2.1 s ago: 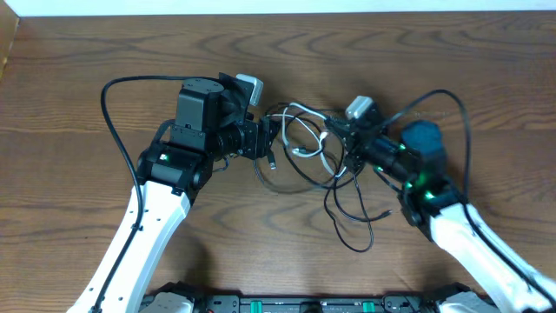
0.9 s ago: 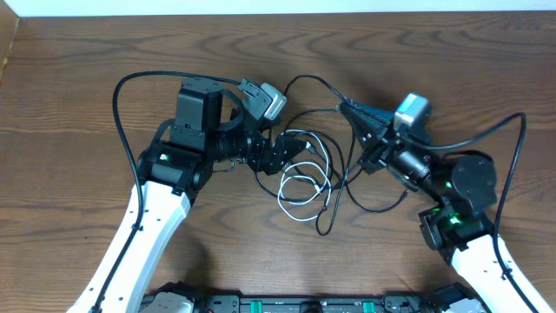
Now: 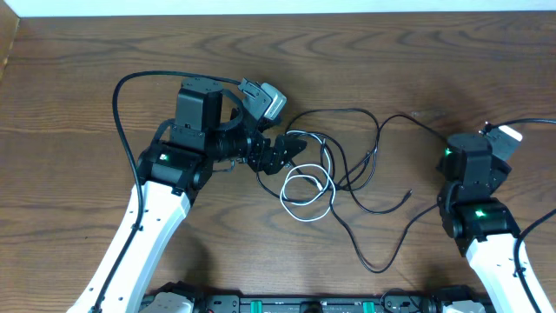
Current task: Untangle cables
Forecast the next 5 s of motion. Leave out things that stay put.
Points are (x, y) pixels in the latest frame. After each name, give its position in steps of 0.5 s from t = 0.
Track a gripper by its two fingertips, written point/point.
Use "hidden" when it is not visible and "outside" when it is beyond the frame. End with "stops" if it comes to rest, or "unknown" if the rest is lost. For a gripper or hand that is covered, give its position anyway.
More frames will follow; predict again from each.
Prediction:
white cable: (307, 177) (306, 176) (306, 176) (306, 176) (306, 176) (306, 176) (304, 177) (304, 176) (314, 162) (341, 135) (377, 108)
robot's left gripper: (283, 119)/(305, 144) (265, 110)/(300, 132) (243, 110)/(284, 120) stops
robot's right gripper: (466, 139)/(495, 156) (373, 132)/(413, 119) (324, 165)/(347, 141) (315, 174)/(330, 152) (315, 186)/(328, 165) (321, 187)/(331, 172) (317, 188)/(328, 171) (320, 179)/(320, 179) (324, 139)/(324, 139) (360, 114)/(360, 114) (436, 77)/(436, 77)

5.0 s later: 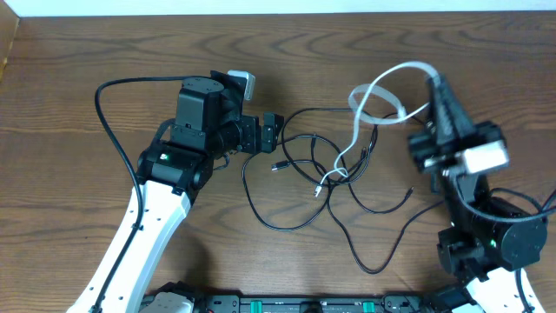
white cable: (377, 108) (390, 90) (403, 72) (415, 54) (418, 53) (384, 55) (412, 58) (489, 85) (532, 126) (541, 132) (541, 133)
long black cable: (367, 170) (375, 170) (383, 171) (390, 172) stops
short black cable: (318, 182) (345, 178) (372, 174) (400, 170) stops
robot's right gripper: (436, 77)/(436, 77) outside outside outside outside outside outside outside outside outside outside

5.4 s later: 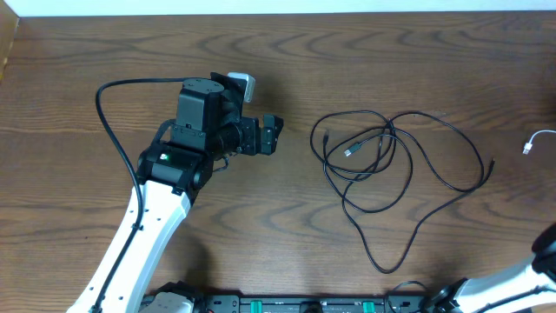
white cable: (542, 133) (542, 133) hidden hidden hidden hidden (549, 147) stops
robot's right gripper: outside (526, 122)/(529, 123) (529, 135)/(531, 135) (530, 138)/(530, 138) (554, 150)/(554, 150) outside outside outside (550, 135)/(550, 135) (409, 119)/(432, 123) (317, 150)/(348, 140)

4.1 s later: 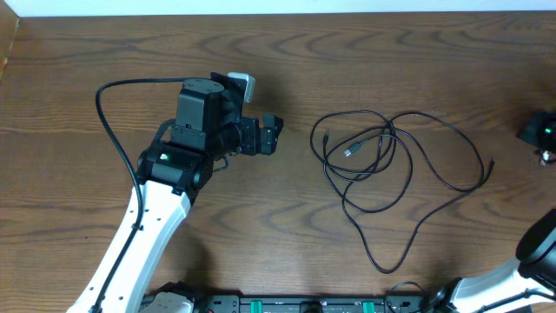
short black cable: (403, 167) (403, 167) (403, 167) (403, 167) (392, 148) (365, 100) (353, 64) (413, 72) (472, 67) hidden hidden
robot's right gripper: (532, 125)/(532, 125) (382, 123)/(415, 125) (309, 156)/(341, 146) (316, 169)/(344, 165) (329, 164)/(329, 164) (328, 43)/(328, 43) outside outside outside outside outside

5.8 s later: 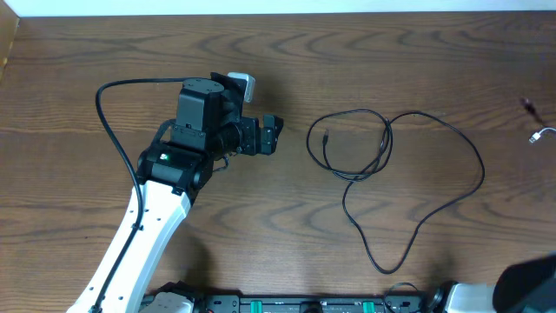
short black cable: (539, 116) (534, 119) hidden hidden hidden (505, 111) stops
robot's right gripper: outside outside outside outside outside (513, 36)/(554, 36) (482, 73)/(529, 73) (474, 124)/(517, 141) (481, 125)/(512, 158) (494, 146)/(502, 178) (523, 157)/(526, 187)

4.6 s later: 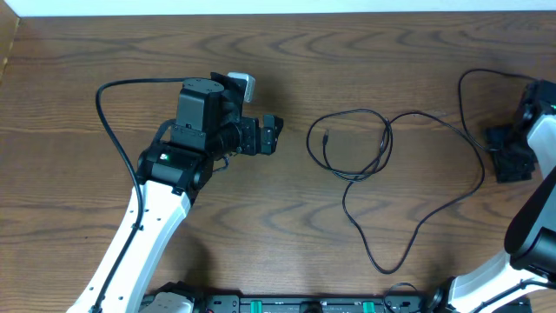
short black cable: (505, 111) (505, 111) (505, 111) (505, 112) (505, 117) (508, 114) (509, 100) (509, 88) (512, 95) (513, 98) (510, 85)
robot's right gripper: (498, 146)/(506, 177) (527, 161)/(531, 190) (540, 168)/(541, 192) (538, 157)/(540, 178) (538, 173)/(538, 173) (544, 162)/(544, 162) outside (547, 55)/(547, 55) outside outside outside

